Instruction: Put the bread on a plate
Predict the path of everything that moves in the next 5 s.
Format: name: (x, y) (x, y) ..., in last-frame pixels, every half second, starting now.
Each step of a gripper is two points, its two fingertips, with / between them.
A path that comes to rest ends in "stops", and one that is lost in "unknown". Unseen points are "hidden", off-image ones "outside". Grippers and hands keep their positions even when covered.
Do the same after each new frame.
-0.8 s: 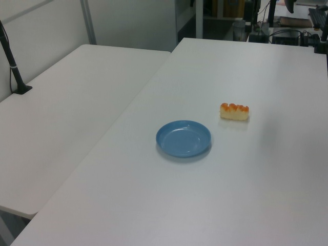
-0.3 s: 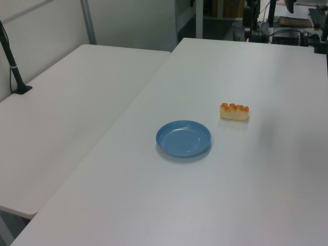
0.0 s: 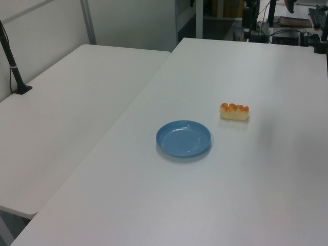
small bread loaf: (234, 112) (234, 112) (234, 112) (234, 112) (234, 111) (235, 110) (235, 110) (233, 104) (221, 91) (201, 109) (184, 132)
gripper: (253, 31)/(247, 39) (242, 48)/(237, 57) (237, 80)/(234, 90) (235, 98)/(232, 109) (232, 105)/(230, 117) (233, 105)/(232, 115) (233, 107)/(232, 114) (233, 100)/(233, 106) (219, 84)/(218, 90) (198, 105)/(195, 112) (181, 126)/(177, 134)

